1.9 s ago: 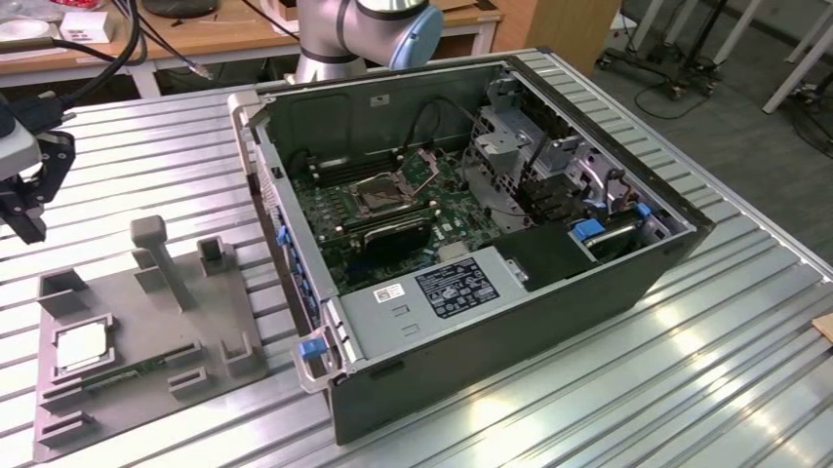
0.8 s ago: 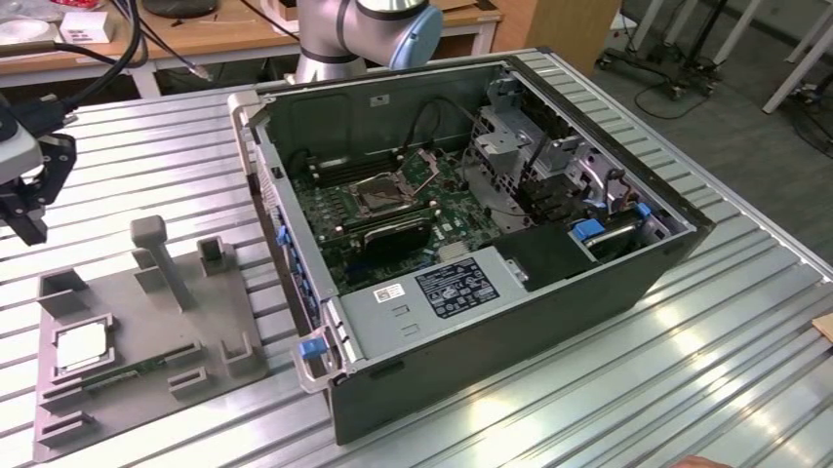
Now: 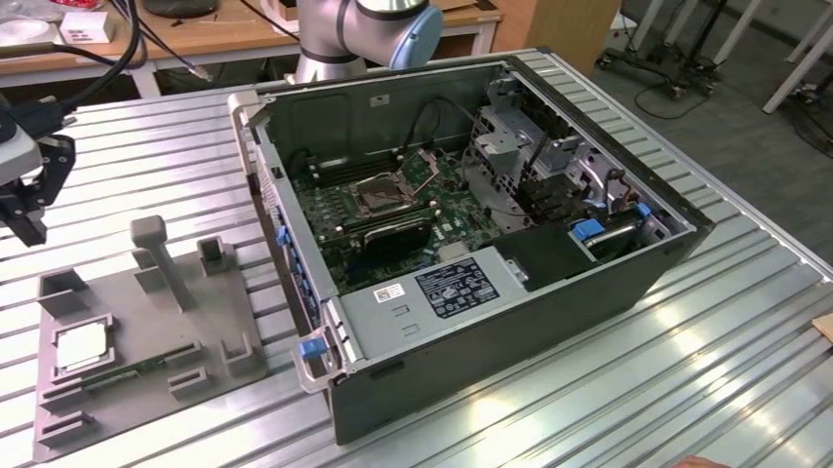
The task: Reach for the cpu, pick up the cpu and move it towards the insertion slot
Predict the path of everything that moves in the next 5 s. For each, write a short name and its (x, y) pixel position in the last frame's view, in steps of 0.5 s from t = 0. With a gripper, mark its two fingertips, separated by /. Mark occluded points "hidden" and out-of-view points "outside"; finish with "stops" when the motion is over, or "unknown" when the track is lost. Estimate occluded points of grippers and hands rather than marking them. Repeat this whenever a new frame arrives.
black two-finger gripper: (35, 243)/(39, 242) (34, 246)/(38, 245) (33, 250)/(37, 248) (32, 253)/(36, 252) (31, 255)/(35, 254) (32, 256)/(36, 255) (33, 258)/(37, 256) stops

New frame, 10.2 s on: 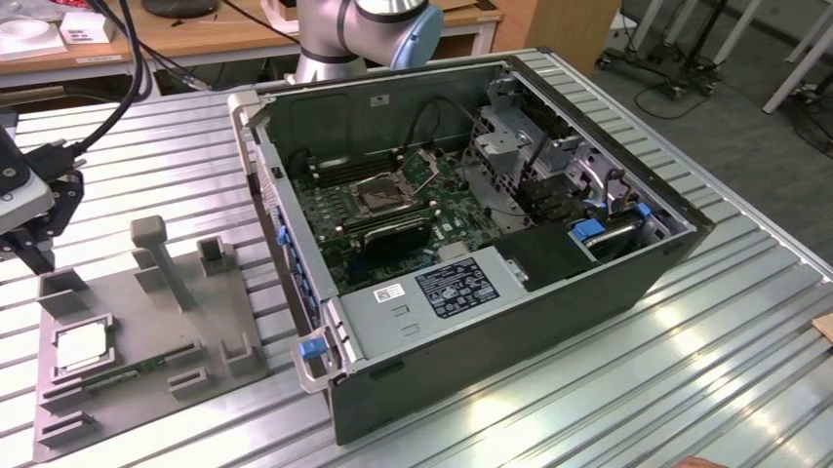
black two-finger gripper: (43, 272)/(47, 270) (45, 274)/(49, 272) (46, 274)/(49, 273) (46, 274)/(49, 273) (47, 276)/(51, 275) (49, 278)/(53, 277) (52, 283)/(56, 282) (55, 288)/(59, 286) stops

